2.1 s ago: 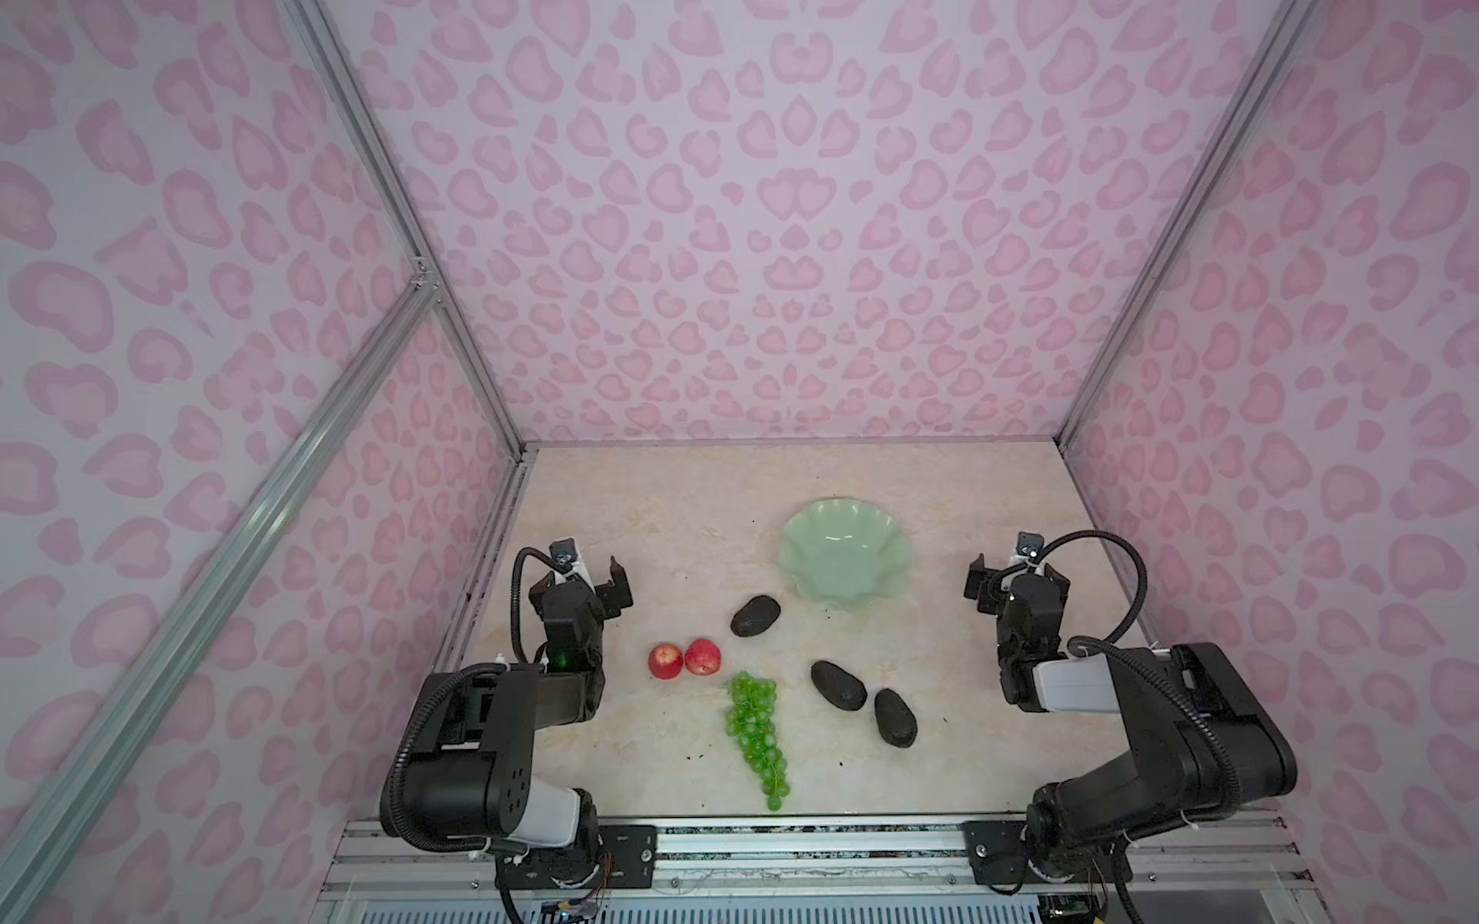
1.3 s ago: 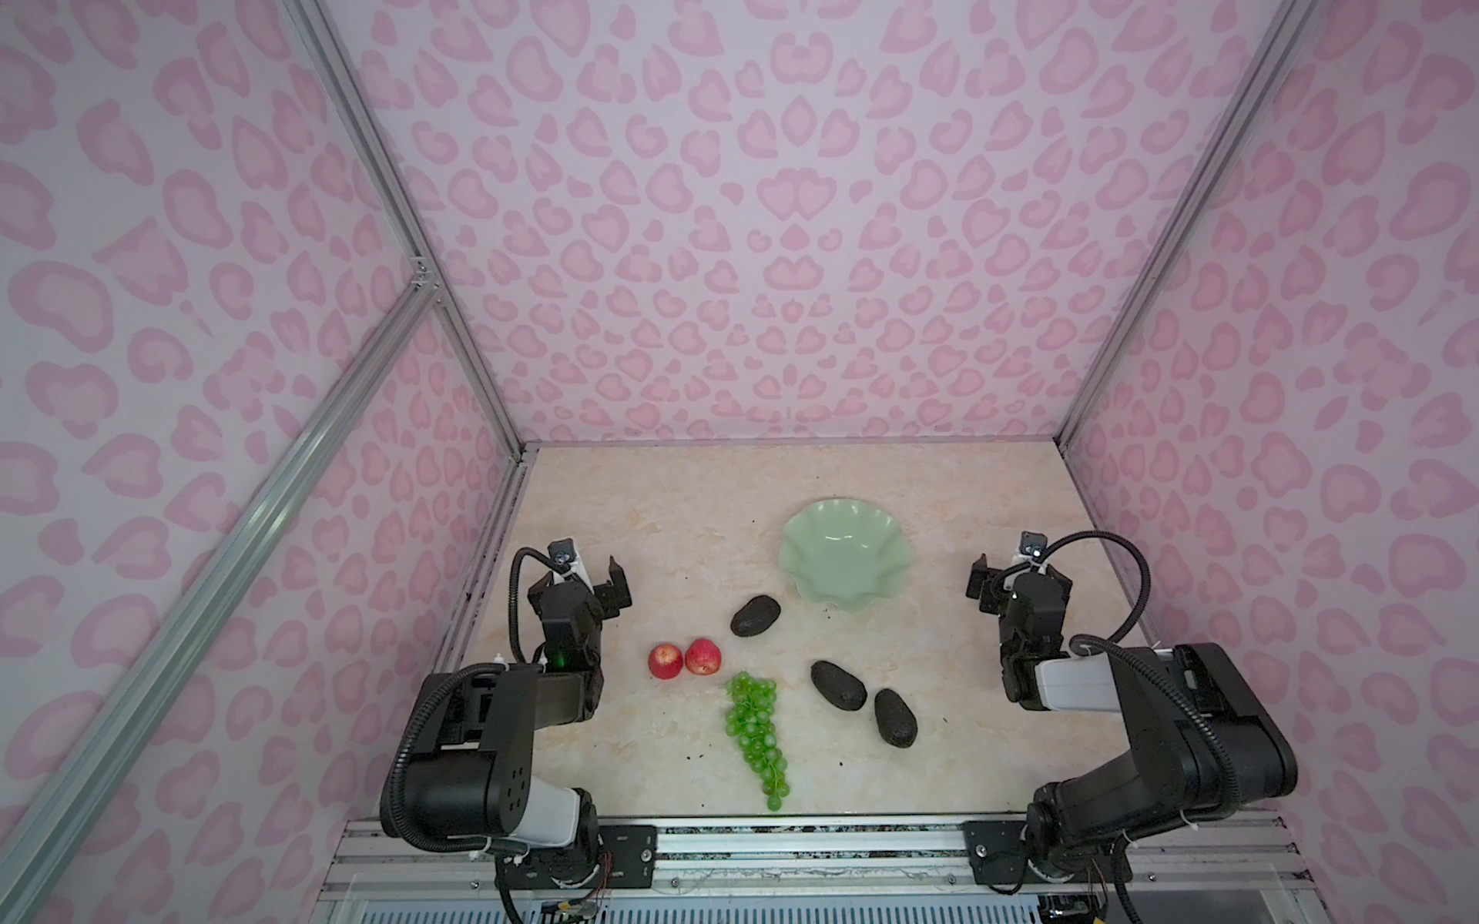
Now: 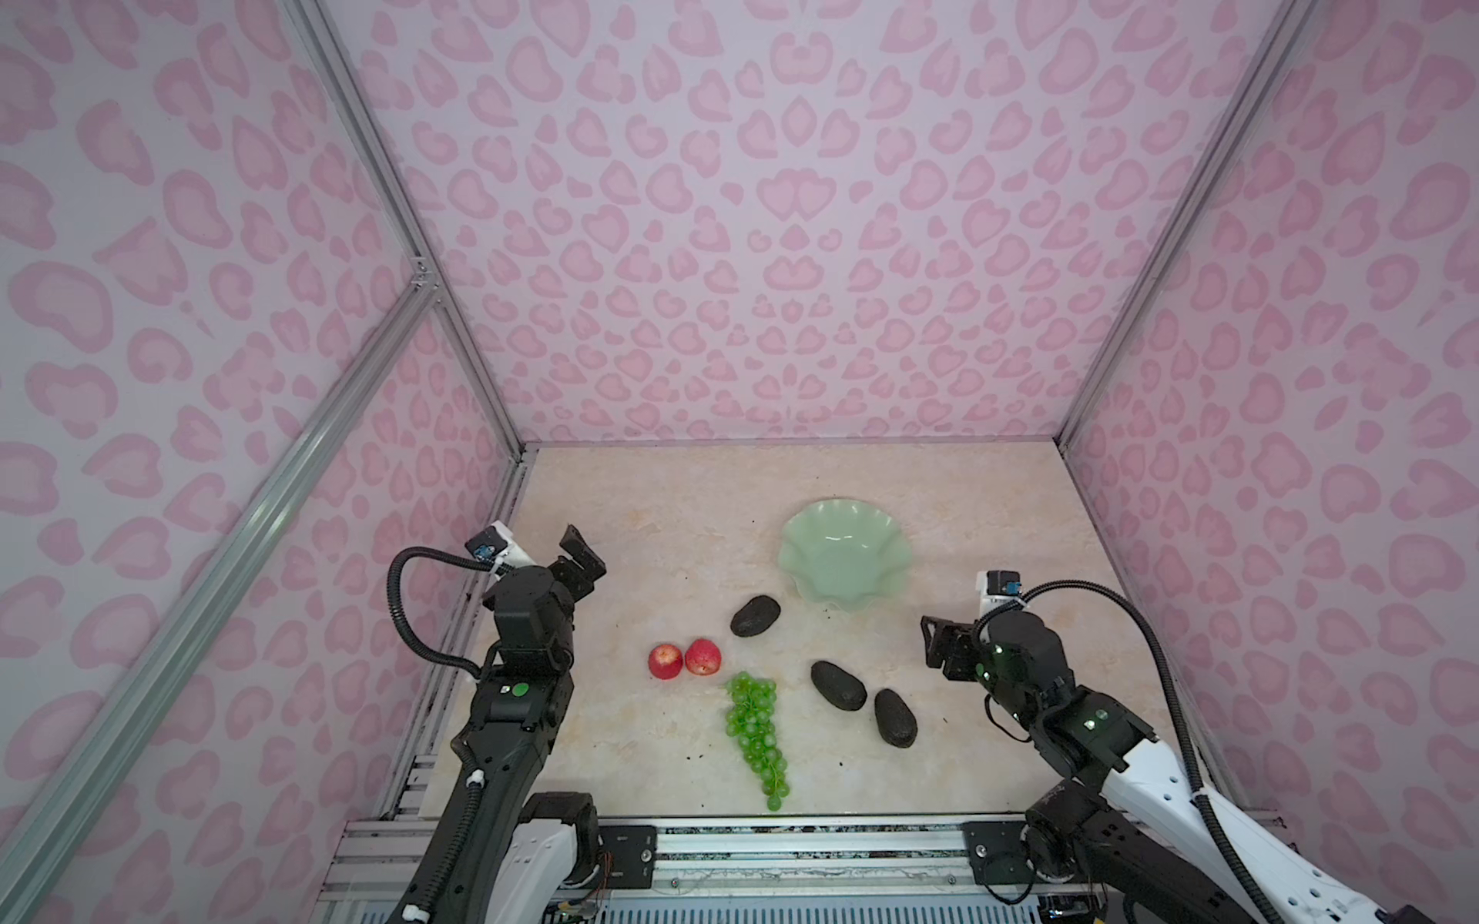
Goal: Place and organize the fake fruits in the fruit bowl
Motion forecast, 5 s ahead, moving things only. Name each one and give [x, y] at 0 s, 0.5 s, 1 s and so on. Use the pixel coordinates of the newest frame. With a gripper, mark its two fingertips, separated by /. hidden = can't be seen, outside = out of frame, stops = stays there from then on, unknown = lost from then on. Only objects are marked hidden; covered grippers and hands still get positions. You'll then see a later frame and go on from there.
dark avocado: [894, 718] [895, 719] [897, 708] [882, 634] [848, 558] [827, 554] [825, 556] [825, 557] [825, 557] [825, 557] hidden
red apple: [666, 661] [666, 661] [666, 661] [666, 661] [666, 661] [666, 661] [666, 661] [666, 661] [681, 645] [755, 569] hidden
robot's left gripper: [518, 565]/[573, 529] [525, 568]/[580, 534] [528, 573]/[583, 539] [564, 601]/[614, 569] [600, 658]/[646, 629] [606, 672]/[651, 642] [614, 675]/[659, 647] [638, 670]/[681, 651] [653, 658]/[669, 651] [742, 564]/[760, 563] [857, 543]/[874, 546]
robot's right gripper: [922, 621]/[971, 625] [881, 701]/[925, 697] [886, 711]/[915, 711] [870, 616]/[898, 615] [837, 552]/[862, 549] [820, 551]/[845, 548] [820, 532]/[867, 529] [847, 579]/[899, 575] [872, 582]/[926, 581] [899, 592]/[954, 595] [945, 609]/[999, 617]

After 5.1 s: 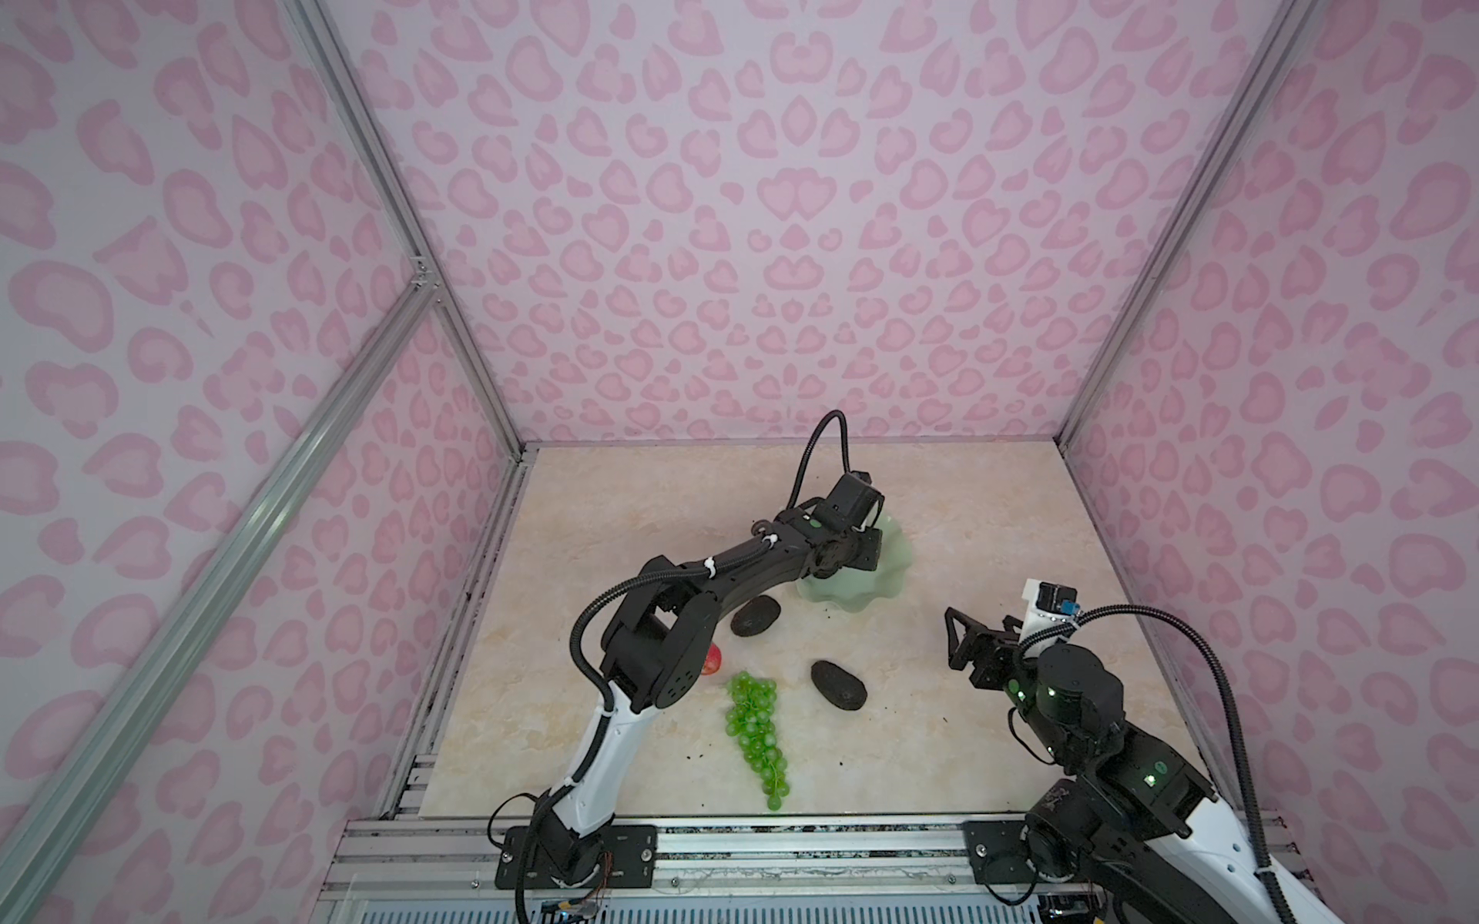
dark avocado: [839, 684] [839, 684] [839, 684] [838, 684] [837, 681] [848, 648] [881, 556] [867, 545] [857, 552] stops
red apple: [703, 656] [703, 656] [703, 656] [703, 656] [703, 656] [703, 656] [703, 656] [703, 656] hidden hidden [733, 571]
robot's left gripper: [859, 545]/[876, 549] [845, 555]/[878, 562] [828, 555]/[869, 562] [783, 437]/[836, 442] [657, 523]/[714, 521] [627, 601]/[684, 591] [646, 635]/[700, 626] [659, 648]/[710, 639] [673, 657]/[713, 651] [683, 655]/[709, 651] [718, 575]/[745, 574]
robot's right gripper: [947, 612]/[1001, 620] [941, 618]/[996, 625] [896, 642]/[946, 635] [852, 675]/[900, 658] [814, 688]/[855, 668] [832, 651]/[855, 643] [875, 552]/[901, 549] [857, 545]/[881, 542] [848, 533]/[890, 530] [883, 541]/[930, 541] [910, 578]/[959, 580]

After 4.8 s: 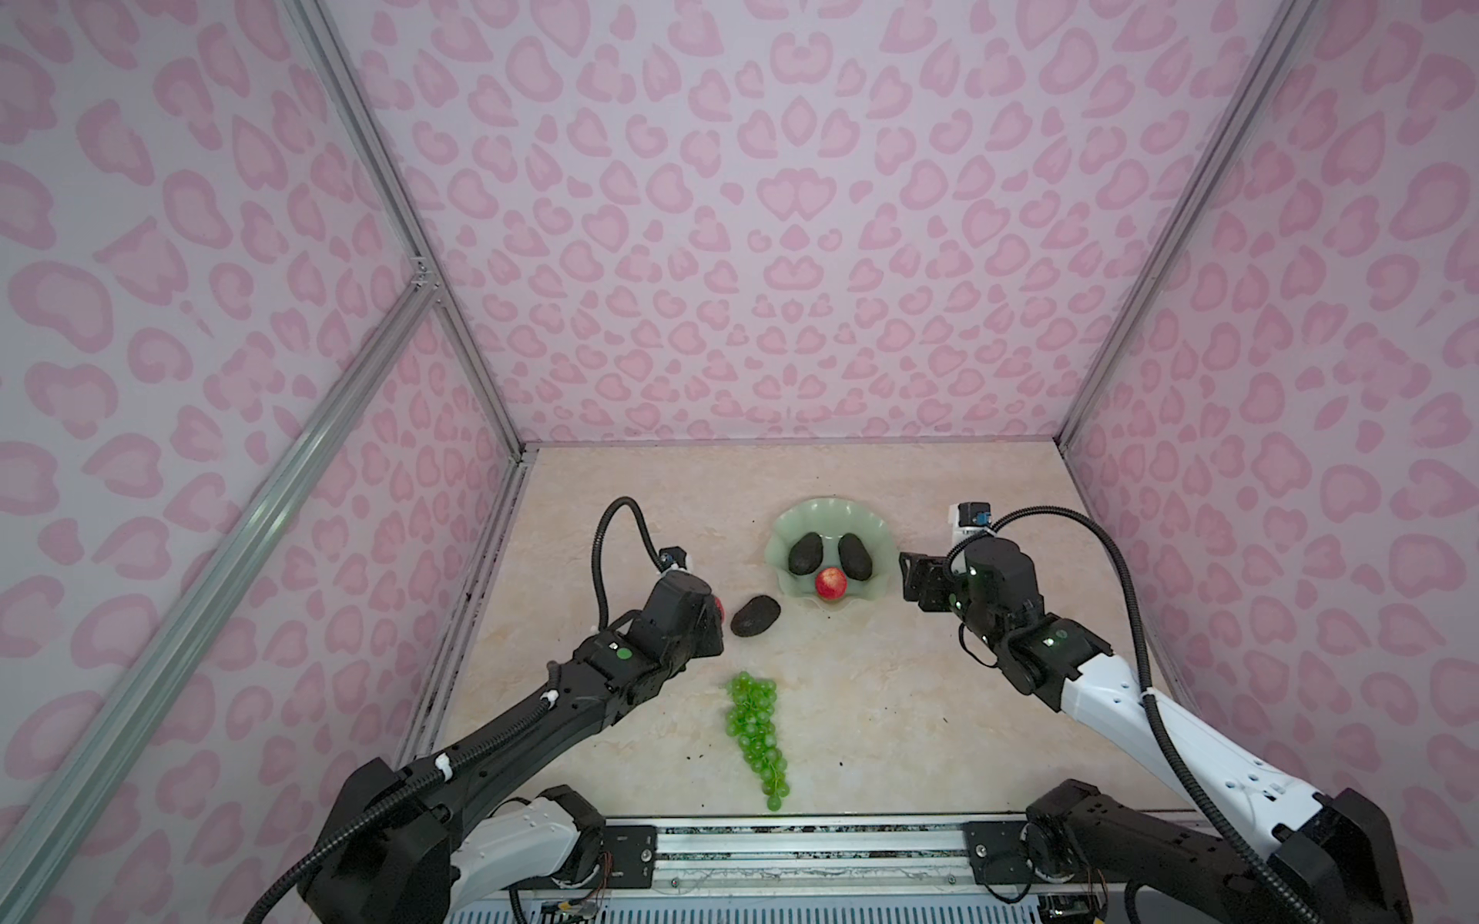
dark avocado: [756, 614] [756, 614] [756, 614] [756, 614] [756, 614] [756, 614] [756, 614] [751, 616] [757, 606] [816, 546] [862, 525]
red apple: [707, 614] hidden hidden hidden [834, 538] [834, 538] [834, 538] [834, 538] [834, 538] hidden [834, 538]
robot's left gripper: [692, 617]/[719, 614] [789, 532]/[815, 535] [830, 526]/[854, 530] [820, 529]/[854, 534] [812, 530]/[847, 535] [737, 471]/[785, 476] [612, 547]/[669, 543] [579, 596]/[637, 587] stops
robot's right gripper: [901, 556]/[950, 558] [925, 601]/[973, 604] [939, 609]/[988, 614] [942, 611]/[991, 617] [930, 607]/[977, 612] [822, 623]/[869, 618] [758, 630]/[801, 630] [727, 617]/[767, 619] [734, 604]/[754, 602] [814, 529]/[839, 527] [850, 528]/[872, 524]

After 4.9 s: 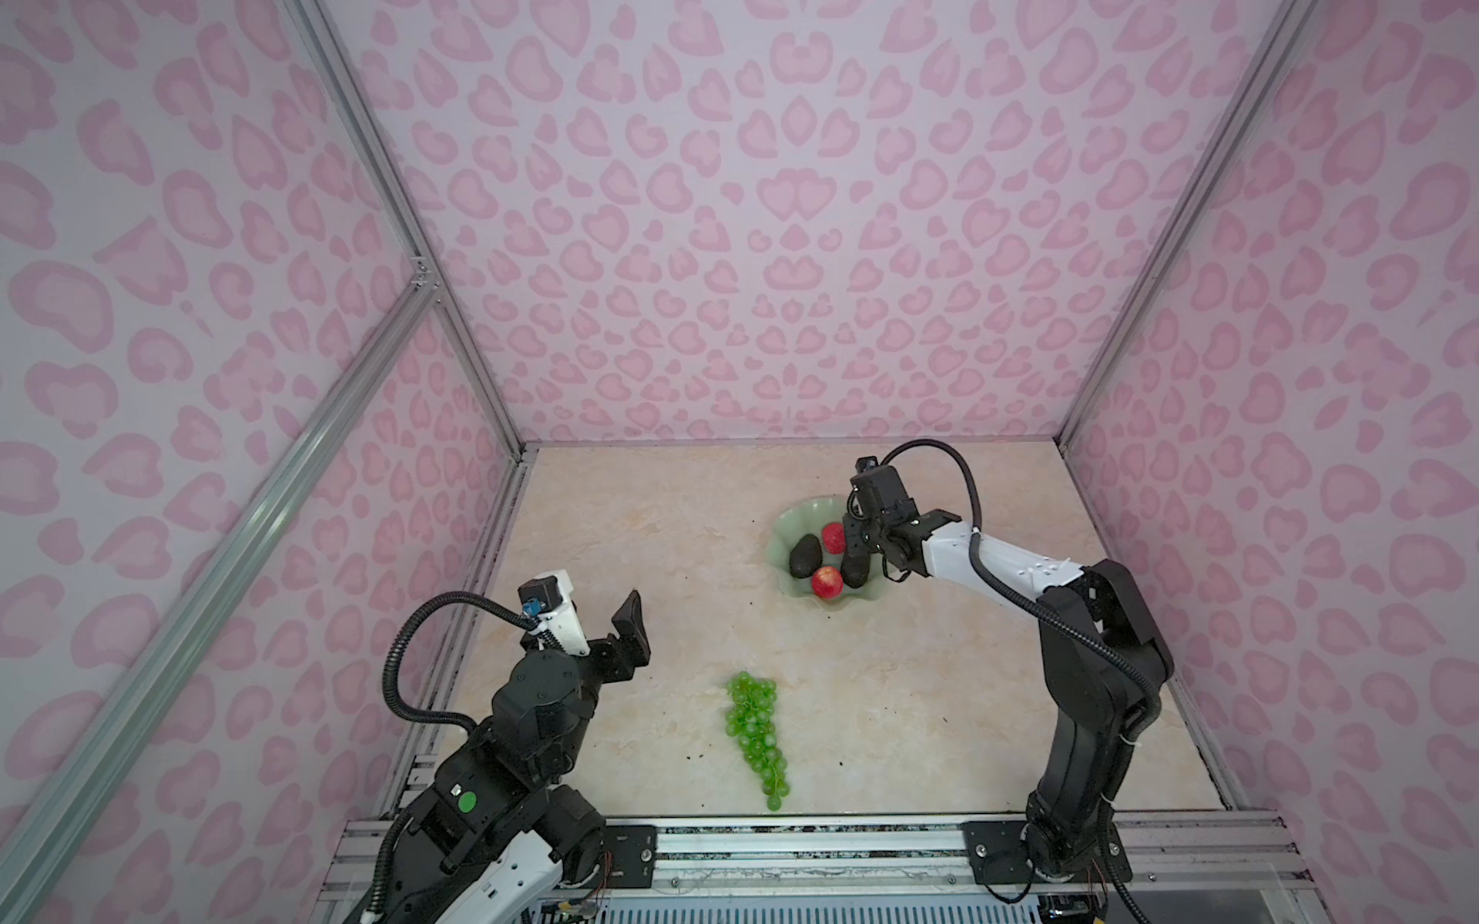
green grape bunch: [756, 732] [756, 732] [756, 732] [756, 732] [756, 734] [758, 737] [736, 717] [751, 640] [809, 547] stops
robot's right gripper: [851, 527]/[874, 523] [844, 530]/[876, 520] [824, 536]/[865, 524] [748, 695]/[792, 674] [723, 690]/[769, 675] [730, 694]/[759, 686] [731, 668]/[746, 664] [754, 599]/[768, 597] [827, 504]/[841, 504] [820, 501]/[834, 502] [811, 481]/[856, 483]

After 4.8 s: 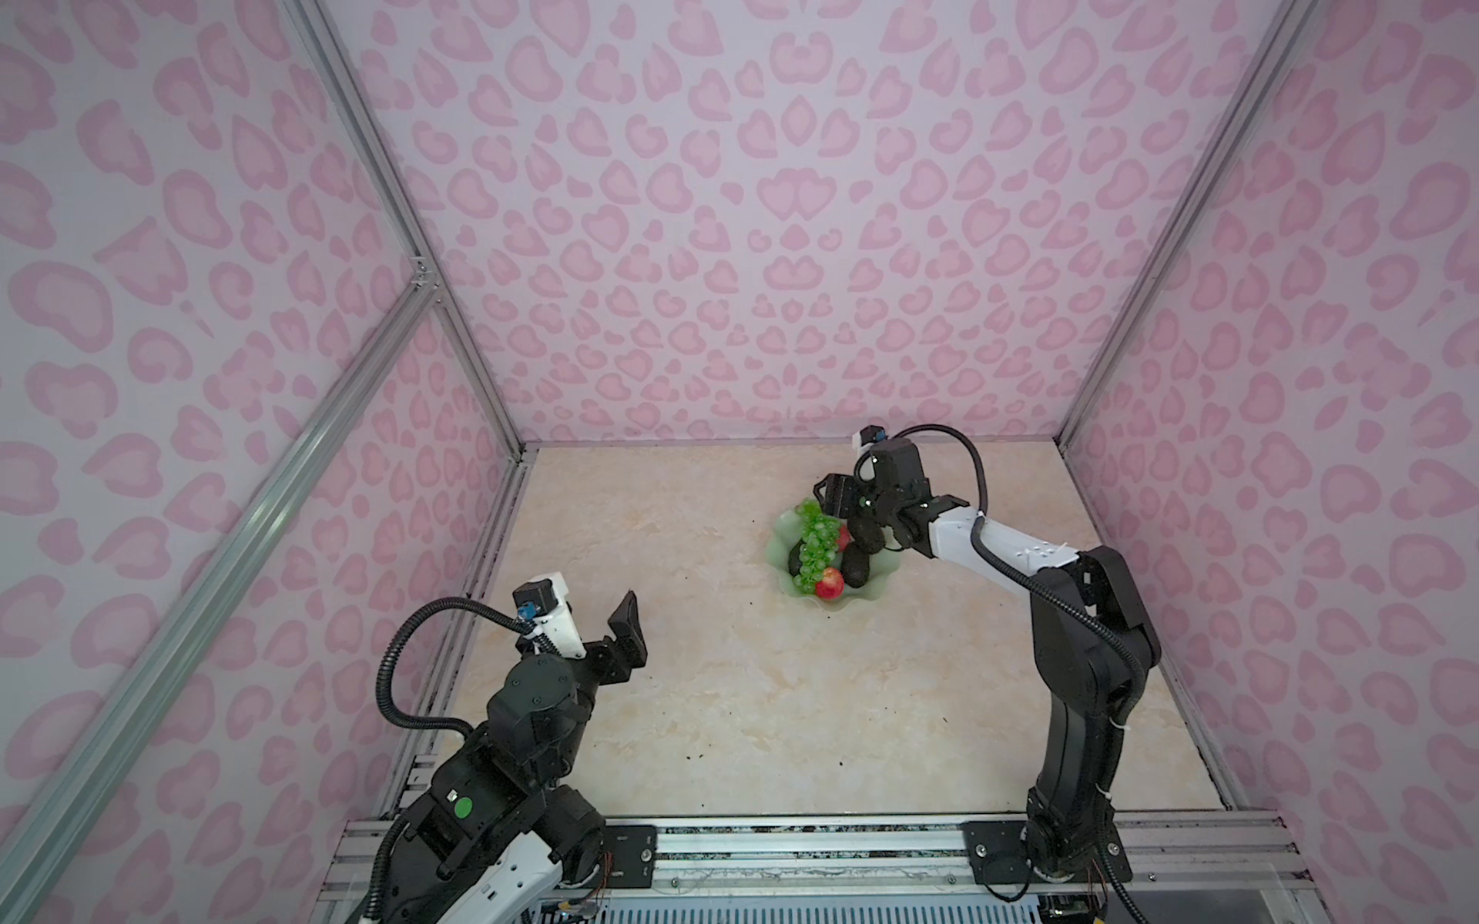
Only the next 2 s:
robot's left gripper: [571, 604]/[633, 594] [579, 587]/[649, 576] [528, 605]/[591, 582] [549, 587]/[609, 573] [548, 575]/[606, 560]
robot's right gripper: [813, 488]/[848, 492] [858, 494]/[910, 490] [973, 557]/[1038, 564] [981, 561]/[1043, 566] [964, 573]/[1024, 574]

